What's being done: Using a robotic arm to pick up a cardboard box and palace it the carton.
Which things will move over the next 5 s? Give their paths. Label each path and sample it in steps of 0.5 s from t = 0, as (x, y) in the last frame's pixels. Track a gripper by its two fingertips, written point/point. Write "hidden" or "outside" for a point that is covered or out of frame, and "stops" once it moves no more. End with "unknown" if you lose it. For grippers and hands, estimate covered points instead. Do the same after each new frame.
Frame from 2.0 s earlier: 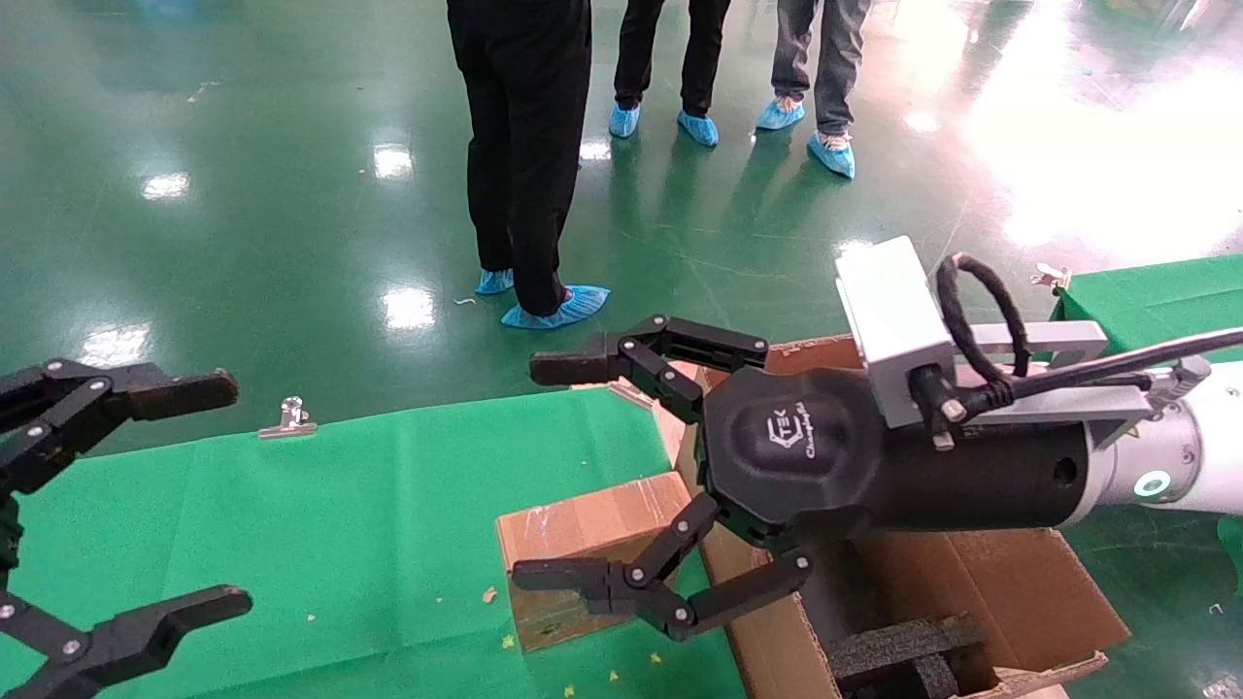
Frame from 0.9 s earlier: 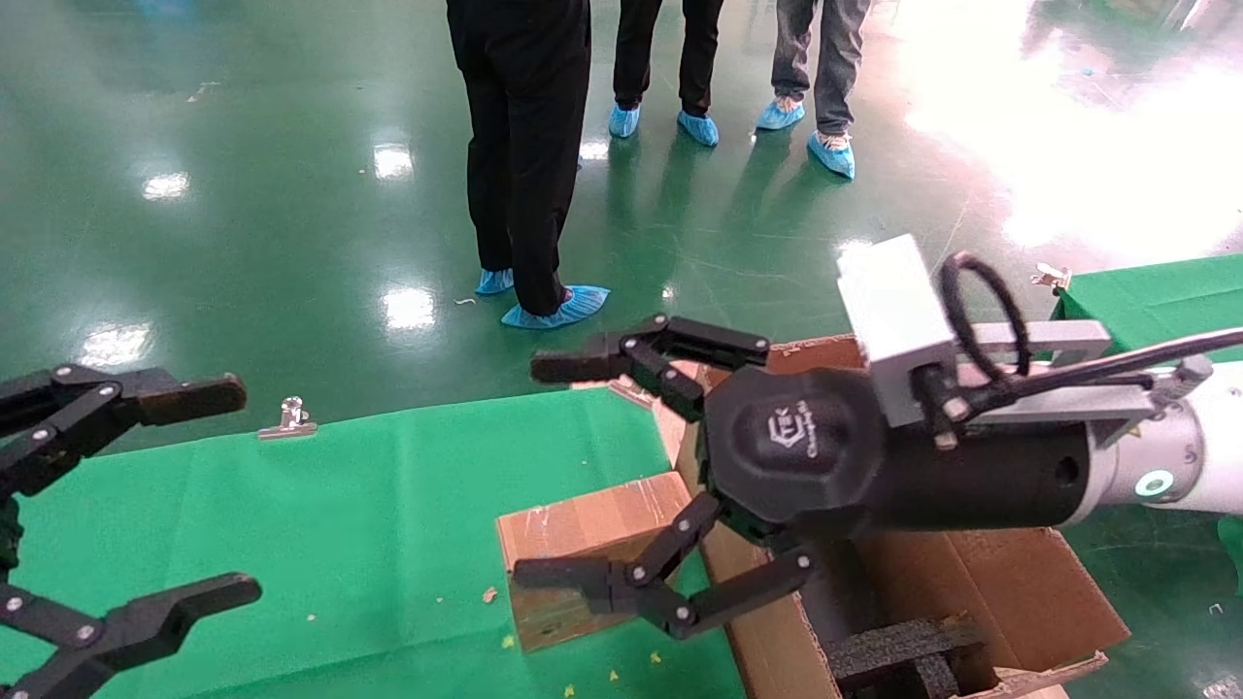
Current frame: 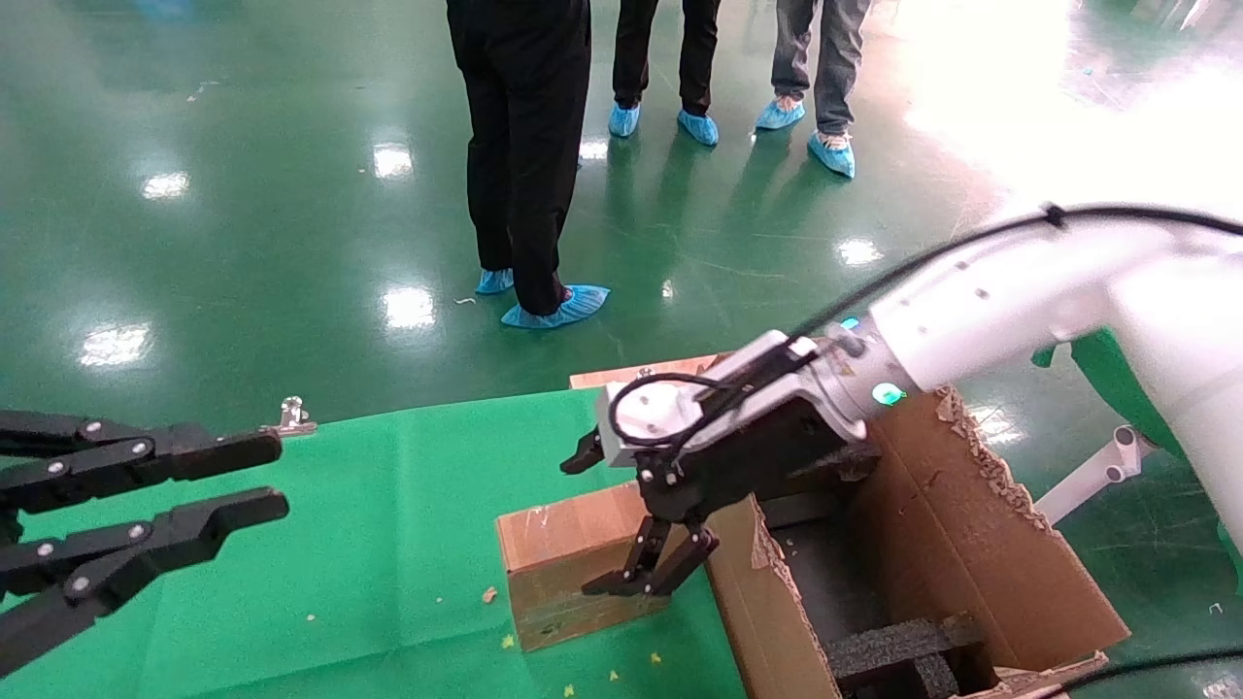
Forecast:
small cardboard box: (592, 559) (592, 559) (592, 559) (593, 557) (594, 552) (596, 503) (621, 320) (743, 277) (857, 353) (971, 429) (968, 473)
robot's left gripper: (177, 533)/(168, 446) (183, 498)/(181, 475) (183, 494)/(181, 478) (179, 525)/(171, 452) (156, 577)/(142, 419) (141, 597)/(127, 409) stops
robot's right gripper: (578, 572)/(565, 472) (607, 552)/(581, 468) (619, 546)/(585, 469) (614, 545)/(584, 476) (604, 535)/(586, 496) (598, 460)/(589, 438) (644, 281)/(639, 259) (769, 252)/(767, 231) (897, 304)/(896, 285) (966, 384)/(972, 370) (979, 434)/(989, 427)

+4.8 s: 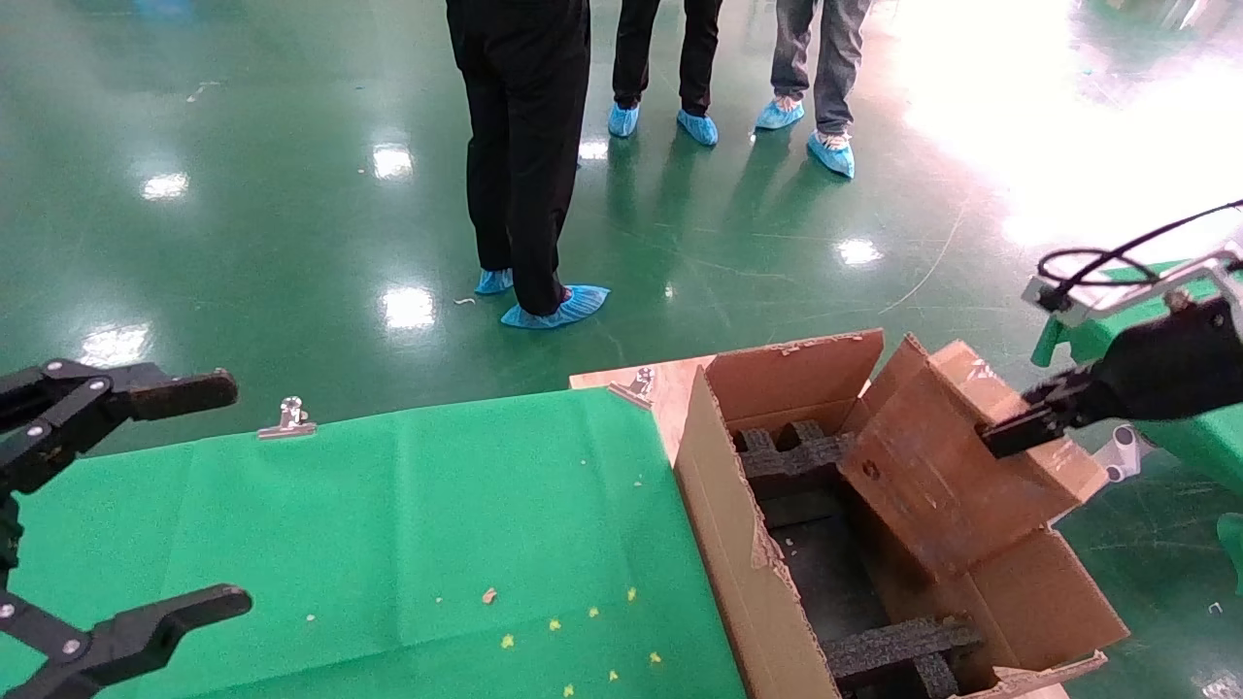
small cardboard box: (969, 460) (965, 493) (956, 493) (949, 499) (942, 506) (934, 514) (923, 528) (916, 539) (913, 546) (913, 546) (894, 556)
robot's right gripper: (976, 414)/(986, 404) (980, 452)/(991, 445) (975, 450)/(987, 445) (970, 451)/(984, 448) (955, 459)/(969, 456) (934, 475)/(947, 471) (917, 497)/(929, 493) (908, 519)/(919, 515) (901, 531)/(913, 525) (899, 532)/(917, 524) (894, 516)/(932, 499)

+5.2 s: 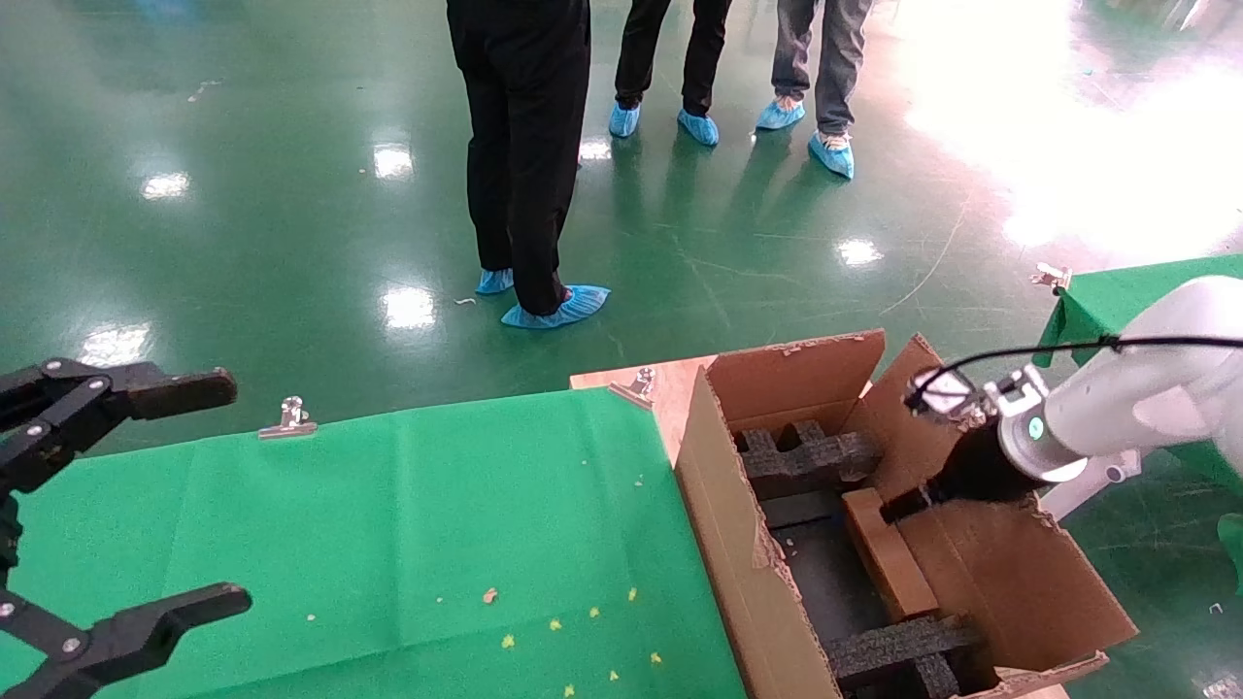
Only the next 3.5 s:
robot's right gripper: (886, 486)/(931, 466) (798, 375)/(847, 345) (698, 360)/(740, 317) (678, 371)/(718, 326) (601, 405)/(636, 348) (547, 436)/(576, 358) (527, 475)/(546, 363) (543, 535)/(550, 376)

